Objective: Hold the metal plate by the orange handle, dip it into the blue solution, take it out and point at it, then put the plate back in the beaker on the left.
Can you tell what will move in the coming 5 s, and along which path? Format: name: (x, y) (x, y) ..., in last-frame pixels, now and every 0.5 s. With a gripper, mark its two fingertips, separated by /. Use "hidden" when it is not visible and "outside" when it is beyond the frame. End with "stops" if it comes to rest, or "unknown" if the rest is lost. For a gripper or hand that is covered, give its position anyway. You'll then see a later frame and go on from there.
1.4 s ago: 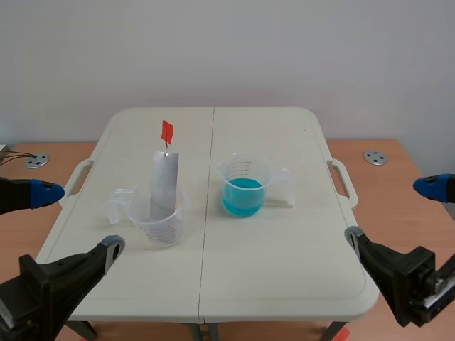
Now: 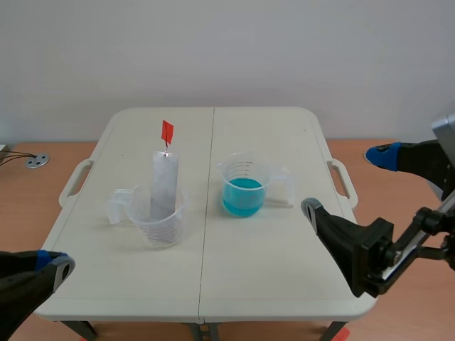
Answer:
metal plate with orange handle: (164, 188) (164, 188) (164, 188) (164, 188) (164, 188) (164, 188) (164, 188) (158, 189) (148, 192) (146, 183) (142, 159)
robot's left gripper: (68, 283)/(68, 283) outside outside outside stops
robot's right gripper: (321, 197)/(383, 156) (281, 158)/(340, 126) (235, 154)/(287, 129) (195, 156)/(242, 135) (156, 145)/(203, 122) (136, 149)/(183, 126) (145, 144)/(175, 130) (159, 137)/(162, 135) (136, 140)/(137, 139) (147, 142)/(148, 141) (139, 109)/(140, 108)

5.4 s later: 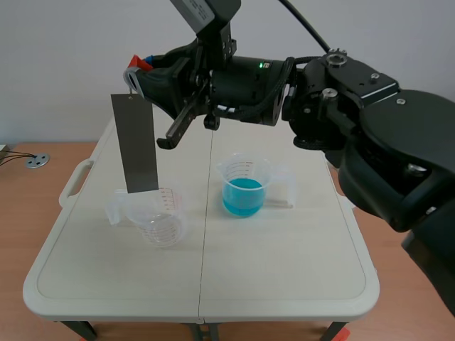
metal plate with orange handle: (136, 134) (186, 93) (233, 68) (253, 74) (254, 81) (255, 81) (256, 80) (256, 81) (256, 81) (258, 89) (257, 108)
robot's left gripper: outside outside (30, 332)/(30, 332) (112, 210)/(112, 210) (185, 186)/(185, 186) (214, 156)/(214, 156) (214, 156)/(214, 156) (190, 151)/(190, 151) (68, 174)/(68, 174) outside outside
robot's right gripper: (137, 68)/(138, 67) (178, 4)/(180, 3) outside (274, 3)/(275, 2) (273, 9)/(274, 9) (273, 9)/(274, 9) (273, 9)/(274, 9) (273, 10)/(274, 9) (273, 11)/(274, 10) (274, 16)/(275, 15) (272, 52)/(273, 51)

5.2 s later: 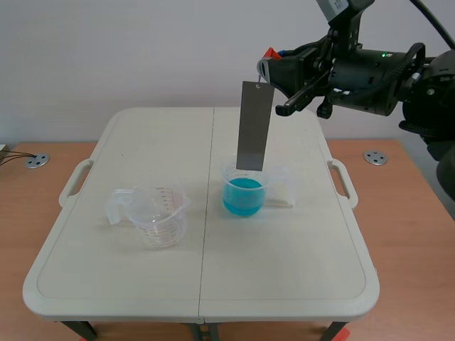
metal plate with orange handle: (255, 118) (247, 131) (248, 146) (248, 160) (248, 163) (247, 163) (247, 163) (247, 163) (247, 163) (246, 159) (248, 148)
robot's right gripper: (268, 61)/(269, 61) (259, 78)/(260, 78) (257, 103)/(258, 103) (257, 121)/(258, 120) (256, 121)/(257, 121) (256, 121)/(257, 121) (256, 121)/(257, 121) (256, 121)/(257, 121) (256, 121)/(257, 120) (255, 116)/(256, 116) (254, 100)/(255, 99)

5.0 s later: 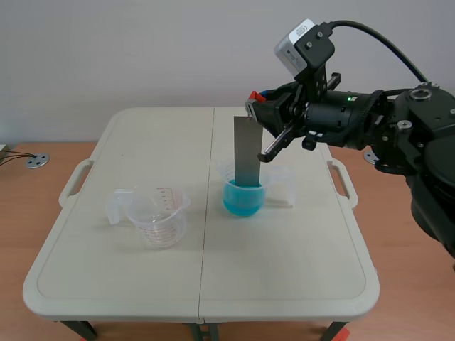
metal plate with orange handle: (248, 148) (252, 117) (249, 109) (254, 83) (247, 85) (248, 85) (249, 85) (250, 85) (250, 85) (248, 85) (237, 85)
robot's left gripper: outside (7, 276)/(7, 276) (69, 178)/(69, 178) (147, 164)/(147, 164) (182, 166)/(182, 166) (202, 154)/(202, 154) (209, 153)/(209, 153) (204, 149)/(204, 149) (95, 159)/(95, 159) outside outside
robot's right gripper: (254, 100)/(255, 99) (258, 65)/(259, 64) (256, 52)/(257, 51) (263, 18)/(265, 17) (263, 19)/(265, 18) (263, 19)/(265, 18) (263, 19)/(264, 17) (263, 19)/(264, 18) (263, 18)/(264, 17) (263, 17)/(264, 16) (261, 12)/(263, 11)

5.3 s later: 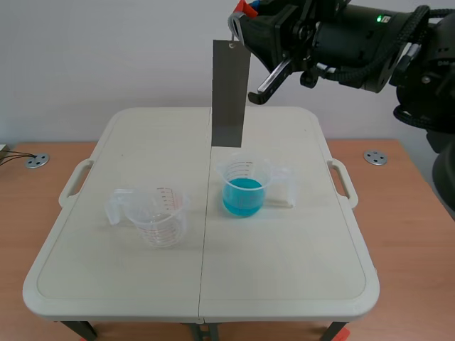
metal plate with orange handle: (230, 85) (183, 97) (136, 109) (127, 117) (135, 134) (133, 149) (134, 158) (146, 156) (156, 194) (163, 190) (164, 182)
robot's right gripper: (242, 14)/(243, 13) (189, 16)/(190, 14) (127, 32)/(129, 31) (113, 41)/(114, 40) (123, 67)/(124, 66) (123, 94)/(124, 93) (125, 96)/(126, 95) (139, 96)/(140, 95) (153, 141)/(154, 141) (163, 144)/(164, 144) (166, 146)/(172, 142)

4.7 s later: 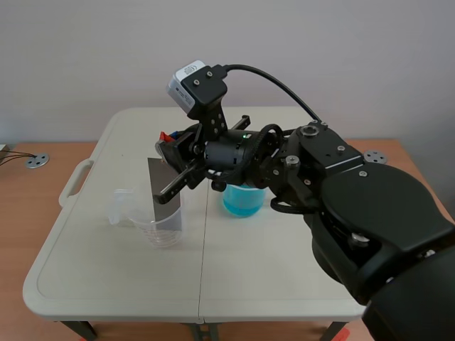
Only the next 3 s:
metal plate with orange handle: (166, 188) (163, 178) (166, 181) stops
robot's left gripper: outside outside outside outside (4, 165)/(70, 200) (44, 130)/(104, 164) (70, 152)/(127, 188)
robot's right gripper: (166, 142)/(167, 141) (171, 144)/(191, 132) (162, 136)/(214, 110) (200, 139)/(250, 112) (263, 156)/(316, 120) (318, 177)/(373, 138) (327, 203)/(381, 168)

